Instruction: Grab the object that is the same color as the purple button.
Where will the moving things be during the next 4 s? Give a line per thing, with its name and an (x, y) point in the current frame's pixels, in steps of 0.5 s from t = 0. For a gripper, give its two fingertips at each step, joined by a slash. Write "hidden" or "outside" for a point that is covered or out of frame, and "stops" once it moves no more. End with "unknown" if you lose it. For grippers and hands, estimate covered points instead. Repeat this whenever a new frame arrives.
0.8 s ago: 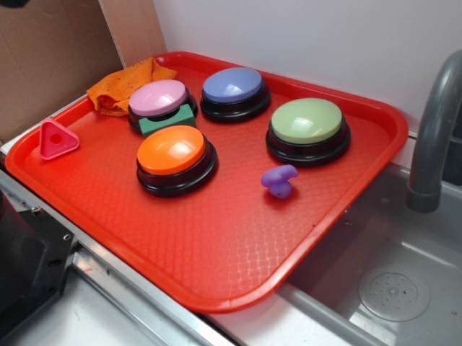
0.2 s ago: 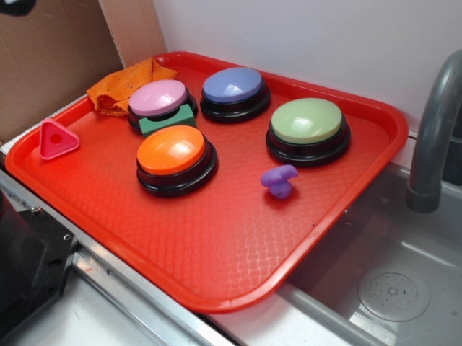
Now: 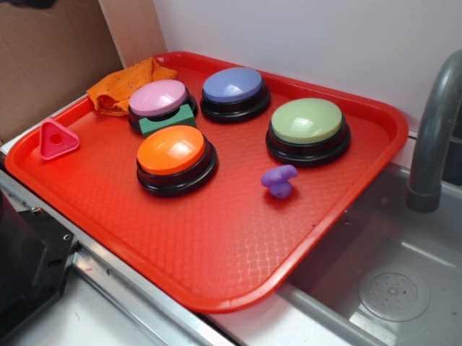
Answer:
purple toy duck: (279, 181) (279, 181) (279, 181) (279, 181) (278, 182) (274, 180) (256, 146) (163, 93) (107, 61)
robot's right gripper: (24, 6)/(60, 9) (154, 42)/(205, 57) (228, 108)/(283, 125) (250, 146)/(301, 164) (260, 172)/(309, 192) (267, 180)/(303, 193) (248, 148)/(283, 161) (154, 74)/(189, 81) (87, 68)/(122, 71)

